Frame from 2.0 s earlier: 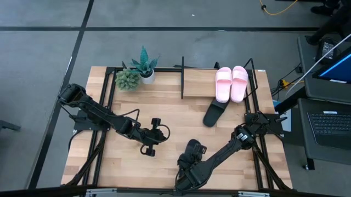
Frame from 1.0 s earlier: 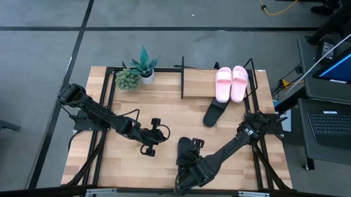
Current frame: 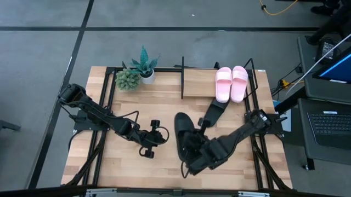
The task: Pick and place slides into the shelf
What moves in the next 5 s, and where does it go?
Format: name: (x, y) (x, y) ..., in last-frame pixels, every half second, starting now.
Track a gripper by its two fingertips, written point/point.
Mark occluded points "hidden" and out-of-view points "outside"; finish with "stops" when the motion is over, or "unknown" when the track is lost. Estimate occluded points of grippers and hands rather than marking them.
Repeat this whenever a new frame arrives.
black slide sandal: (185, 136) (188, 145) (192, 130) (196, 115) (200, 100) (204, 87) (207, 83) stops
robot's left gripper: (166, 141)/(166, 141) (165, 143)/(165, 143) (166, 141)/(166, 141) (166, 139)/(166, 139) (166, 139)/(166, 139) (167, 134)/(167, 134) stops
robot's right gripper: (188, 129)/(188, 128) (191, 136)/(191, 136) (206, 116)/(206, 116) (206, 98)/(207, 98) (201, 93)/(201, 93) (208, 80)/(208, 80) (208, 76)/(208, 76) (208, 77)/(208, 76) (209, 77)/(209, 77) (210, 78)/(210, 77) (209, 80)/(210, 76)

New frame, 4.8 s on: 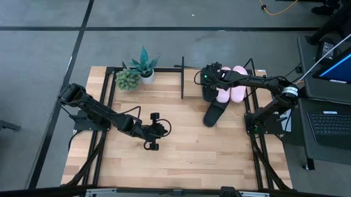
robot's left gripper: (168, 131)/(168, 131) (168, 131)/(168, 131) (168, 131)/(168, 131) (167, 131)/(167, 131) (172, 133)/(172, 133) (175, 129)/(175, 129) stops
robot's right gripper: (210, 79)/(210, 76) (207, 80)/(208, 75) (207, 78)/(209, 73) (197, 97)/(199, 91) (208, 119)/(209, 113) (211, 123)/(212, 118) (208, 121)/(209, 116) (213, 117)/(215, 112) (213, 117)/(215, 112) (217, 113)/(219, 108) (215, 110)/(217, 105)

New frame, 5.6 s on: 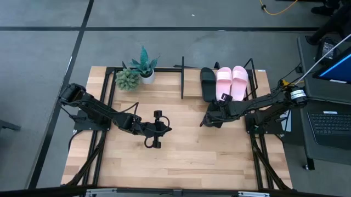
black slide sandal: (216, 111) (216, 111) (215, 111) (215, 111) (213, 112) (208, 120) (206, 122) (203, 120) (200, 104) (197, 88) (195, 80)
robot's right gripper: (215, 110)/(217, 105) (215, 110)/(217, 106) (215, 109)/(217, 104) (216, 106)/(217, 105) (216, 107)/(216, 107) (211, 113)/(211, 113) (207, 118)/(207, 117) (205, 112)/(205, 112) (200, 97)/(200, 96) (198, 79)/(198, 78) (196, 72)/(196, 71)

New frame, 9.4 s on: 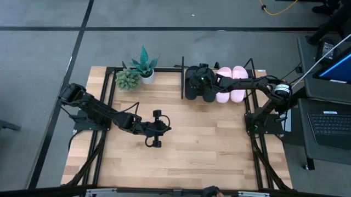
robot's left gripper: (171, 128)/(171, 128) (171, 128)/(171, 128) (172, 128)/(172, 128) (167, 117)/(167, 117) (153, 108)/(153, 108) (139, 105)/(139, 105) (140, 108)/(140, 108) stops
robot's right gripper: (192, 78)/(193, 74) (190, 83)/(191, 79) (189, 83)/(189, 83) (195, 81)/(195, 81) (204, 96)/(204, 95) (218, 98)/(218, 98) (222, 105)/(222, 105) (222, 111)/(222, 110) (219, 110)/(219, 110) (217, 108)/(218, 107) (217, 107)/(218, 106)

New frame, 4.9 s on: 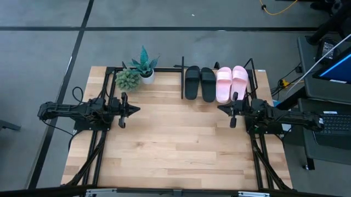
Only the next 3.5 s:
robot's right gripper: (217, 107)/(218, 106) (217, 109)/(218, 109) (221, 117)/(220, 116) (221, 120)/(221, 119) stops

